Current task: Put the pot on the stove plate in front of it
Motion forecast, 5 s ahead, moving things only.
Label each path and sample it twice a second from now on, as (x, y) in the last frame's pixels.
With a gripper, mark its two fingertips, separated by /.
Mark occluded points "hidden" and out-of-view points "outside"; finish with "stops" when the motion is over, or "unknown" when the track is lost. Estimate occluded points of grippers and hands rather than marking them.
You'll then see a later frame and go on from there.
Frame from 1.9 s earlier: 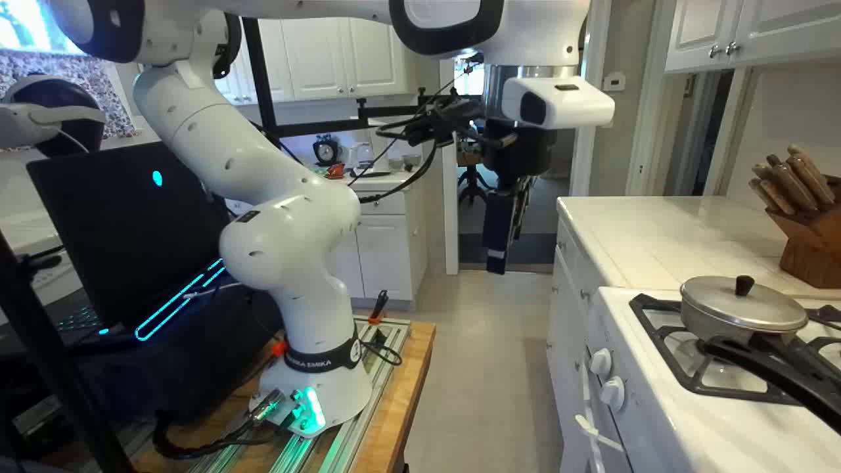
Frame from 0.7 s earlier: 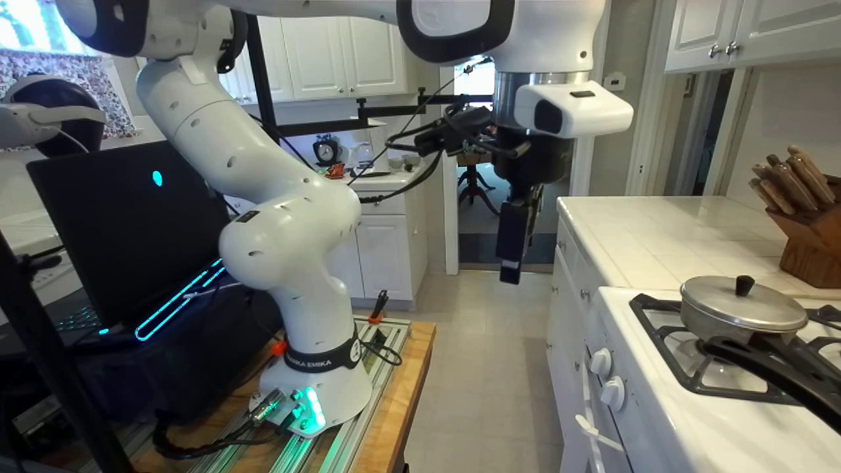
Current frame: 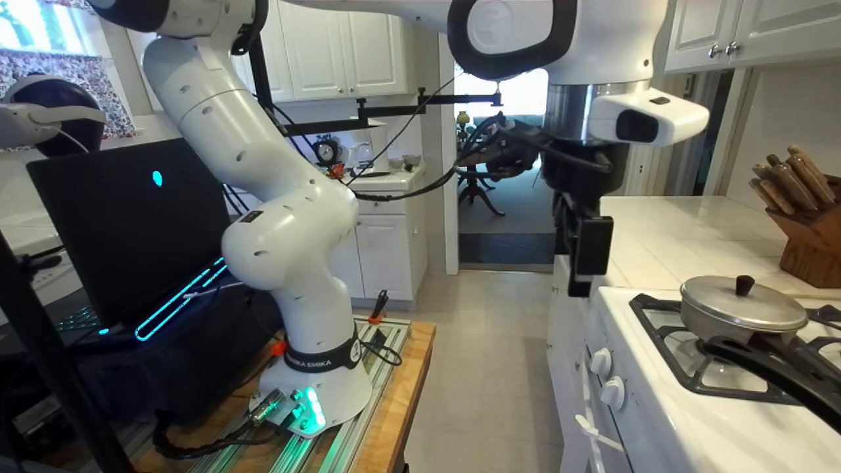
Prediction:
pot with long black handle: (783, 376) (783, 376) (783, 376) (783, 376) (783, 376) (783, 376) (783, 376) (783, 376) (781, 378) (776, 387) (771, 395)
gripper: (576, 295)/(563, 257) (634, 314)/(609, 272) (665, 327)/(634, 281) (713, 355)/(693, 305) (728, 386)/(726, 338) (742, 385)/(743, 335) (739, 392)/(742, 342) (746, 398)/(751, 348) (751, 410)/(756, 361) (748, 421)/(755, 373) (761, 437)/(770, 389)

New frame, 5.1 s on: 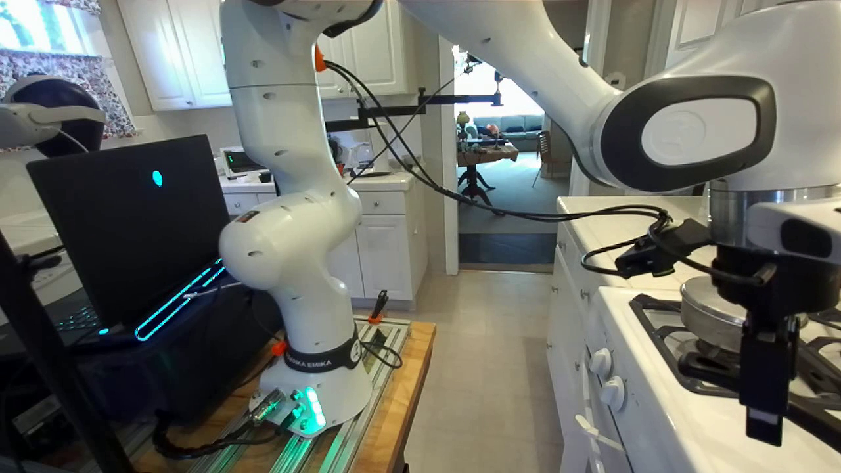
pot with long black handle: (770, 397) (769, 398) (768, 398) (769, 398) (770, 401) (770, 401) (770, 401) (772, 400) (779, 402) (787, 405) (793, 406)
gripper: (764, 438)/(773, 389) (758, 441)/(767, 393) (763, 440)/(768, 414) (774, 436)/(777, 421) (786, 448)/(793, 419) (827, 470)/(837, 418) outside outside outside outside outside

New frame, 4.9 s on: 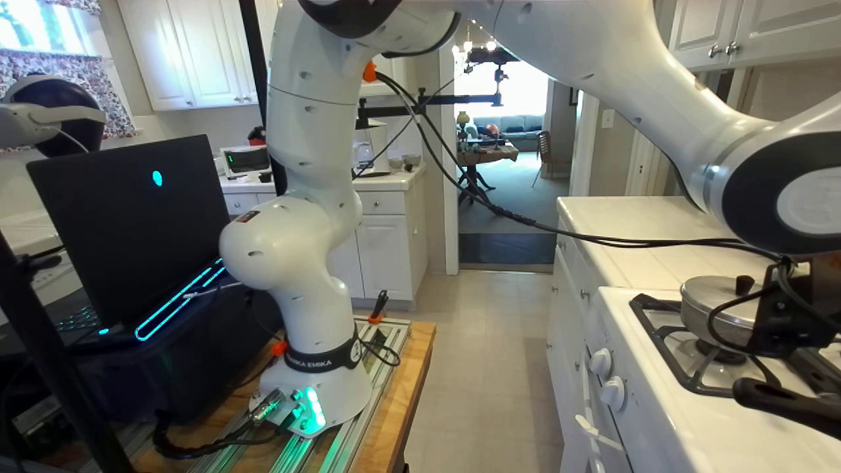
pot with long black handle: (792, 406) (794, 405) (795, 406) (809, 420) (834, 416) hidden hidden hidden hidden hidden hidden

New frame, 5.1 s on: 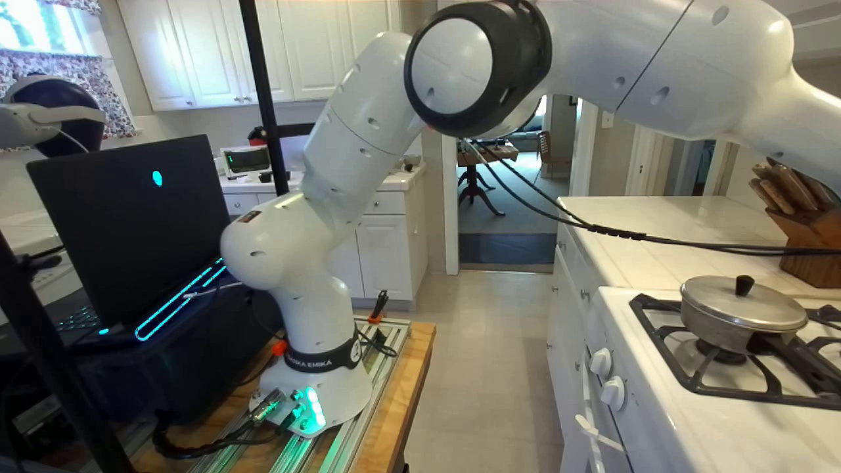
gripper: outside outside outside outside outside outside outside outside outside (810, 349)/(773, 301) (786, 351)/(749, 305)

